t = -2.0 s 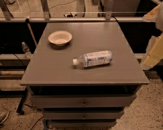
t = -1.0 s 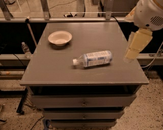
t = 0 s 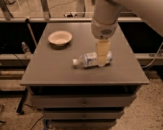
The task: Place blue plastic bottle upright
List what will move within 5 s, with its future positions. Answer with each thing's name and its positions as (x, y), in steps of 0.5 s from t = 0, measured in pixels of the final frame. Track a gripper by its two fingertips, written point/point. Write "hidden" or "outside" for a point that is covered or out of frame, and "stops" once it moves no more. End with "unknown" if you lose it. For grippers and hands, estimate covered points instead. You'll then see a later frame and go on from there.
clear plastic bottle with blue label: (94, 59) (94, 59) (94, 59) (94, 59) (93, 58) (93, 55) (93, 51) (93, 50) (93, 47) (95, 44) (96, 41)
robot gripper with yellow fingers: (101, 66)/(97, 31) (100, 66)/(94, 34) (98, 69)/(90, 40) (95, 69)/(87, 46) (89, 66)/(87, 53) (89, 62)/(87, 49) (89, 56)/(87, 44) (88, 55)/(87, 43) (87, 53)/(87, 41) (89, 49)/(91, 36) (91, 45)/(94, 32)

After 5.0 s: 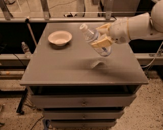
clear plastic bottle with blue label: (96, 41) (97, 39) (97, 38) (98, 38) (99, 38) (99, 40) (100, 42) (101, 42) (102, 42) stops
robot gripper with yellow fingers: (91, 45)/(94, 32) (91, 43)/(95, 30) (91, 41)/(96, 29) (92, 41)/(98, 30) (94, 41)/(101, 31) (94, 43)/(101, 33) (94, 44)/(102, 35) (95, 44)/(103, 35) (96, 44)/(105, 36) (95, 44)/(105, 36) (94, 45)/(107, 35)

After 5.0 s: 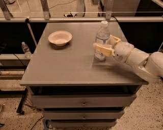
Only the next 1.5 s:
robot gripper with yellow fingers: (94, 45)/(107, 35) (92, 52)/(112, 32) (96, 52)/(118, 30) (101, 52)/(123, 29)

